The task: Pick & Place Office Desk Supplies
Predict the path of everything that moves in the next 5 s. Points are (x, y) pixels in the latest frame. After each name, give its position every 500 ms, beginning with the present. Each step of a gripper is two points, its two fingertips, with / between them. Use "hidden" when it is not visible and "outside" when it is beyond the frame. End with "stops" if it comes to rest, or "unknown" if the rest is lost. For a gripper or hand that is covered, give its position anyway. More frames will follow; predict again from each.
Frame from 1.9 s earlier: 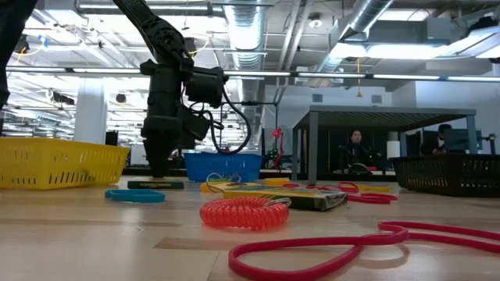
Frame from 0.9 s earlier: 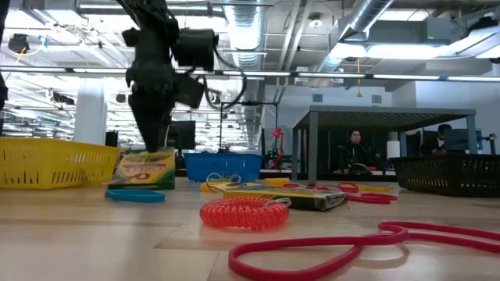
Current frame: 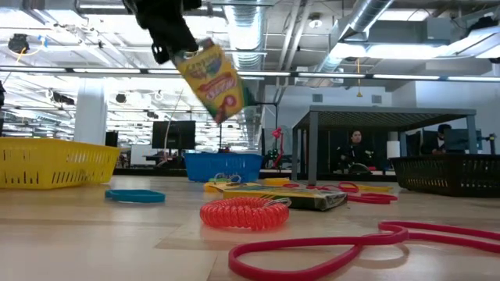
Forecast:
yellow Crayola crayon box: (216, 81) (243, 2) hidden hidden hidden hidden hidden hidden hidden hidden hidden
robot's left gripper: (195, 49)/(195, 49) outside outside outside outside outside outside outside outside outside outside

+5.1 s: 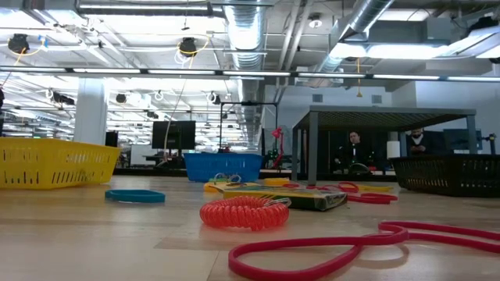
yellow Crayola crayon box: hidden hidden (461, 34) (462, 84) (456, 124) (454, 142) (454, 156) (453, 173) hidden hidden hidden
robot's right gripper: outside outside (441, 32)/(444, 34) (449, 94)/(452, 95) (441, 129)/(444, 131) (438, 146)/(442, 147) (424, 155)/(443, 158) (418, 120)/(433, 122) (309, 59)/(316, 69) (329, 114)/(335, 118) (361, 162)/(361, 163)

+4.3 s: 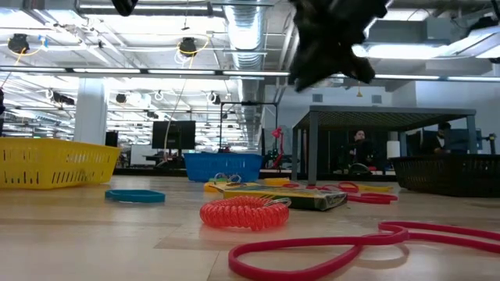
large red rubber band: (361, 196) (360, 196) (360, 196) (359, 196) (340, 160) (320, 124) (293, 82) (255, 29) (224, 8) hidden hidden
robot's right gripper: (289, 84)/(296, 91) (359, 138)/(361, 141) (363, 196)/(362, 193) (367, 205)/(366, 202) (368, 203)/(369, 203) (340, 113)/(340, 113) (300, 25)/(300, 25) outside outside outside outside

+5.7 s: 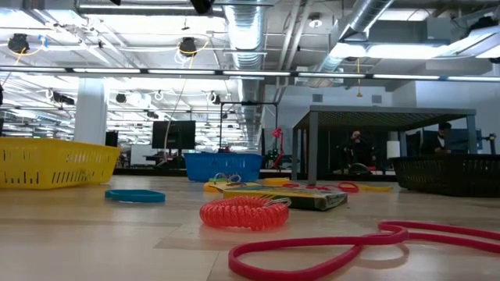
large red rubber band: hidden hidden hidden hidden (91, 87) (88, 100) (82, 112) (74, 122) (66, 132) (64, 140) hidden
robot's left gripper: outside outside outside (126, 1)/(126, 1) (101, 58)/(101, 58) (100, 66)/(100, 66) (82, 78)/(82, 78) (71, 92)/(71, 92) (65, 118)/(65, 118) (60, 122)/(60, 122) (75, 121)/(70, 113)

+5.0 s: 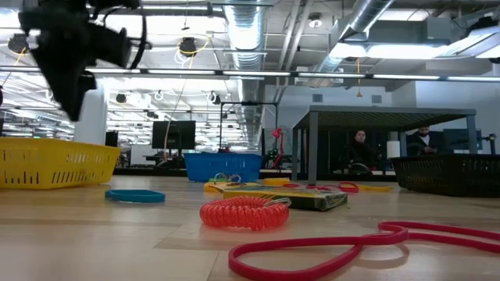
blue rubber band: (135, 196) (135, 196) (135, 196) (135, 196) (136, 196) (135, 151) (140, 101) (90, 98) (57, 126) hidden hidden
robot's left gripper: (75, 121)/(70, 113) (128, 86)/(103, 67) (118, 158)/(79, 151) (137, 197)/(101, 200) (118, 208)/(111, 209) (123, 153)/(123, 153) (143, 91)/(143, 91) (101, 85)/(101, 85) (64, 116)/(64, 116) (46, 139)/(46, 139) (55, 139)/(55, 131)

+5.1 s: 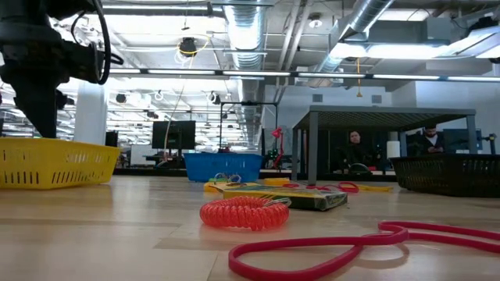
robot's left gripper: (53, 139)/(52, 130) (81, 111)/(82, 94) (143, 25)/outside (194, 2)/outside (240, 65)/(241, 38) (215, 131)/(223, 109) (226, 160)/(239, 135) (217, 171)/(231, 151) (213, 176)/(227, 157) (230, 156)/(245, 133) (271, 114)/(285, 88)

